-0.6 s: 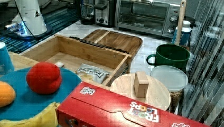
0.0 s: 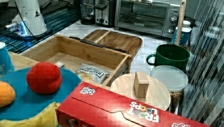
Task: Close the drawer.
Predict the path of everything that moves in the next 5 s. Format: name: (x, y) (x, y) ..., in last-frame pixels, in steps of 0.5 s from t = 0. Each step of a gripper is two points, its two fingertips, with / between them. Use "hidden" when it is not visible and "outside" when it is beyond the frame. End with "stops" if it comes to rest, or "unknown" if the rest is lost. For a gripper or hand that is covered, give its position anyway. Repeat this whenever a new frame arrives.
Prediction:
wooden drawer with black handle: (76, 63) (76, 63) (76, 63) (76, 63) (76, 63) (76, 63) (73, 66) (68, 69) (61, 75) (53, 82) (45, 90)
black robot gripper: outside outside (113, 22)/(115, 22) (110, 27)/(112, 27) (104, 35)/(106, 35) (99, 43)/(101, 43) (95, 47)/(97, 48) (92, 52)/(94, 52) (88, 58)/(90, 59) (82, 66)/(84, 66) (74, 73)/(76, 73)

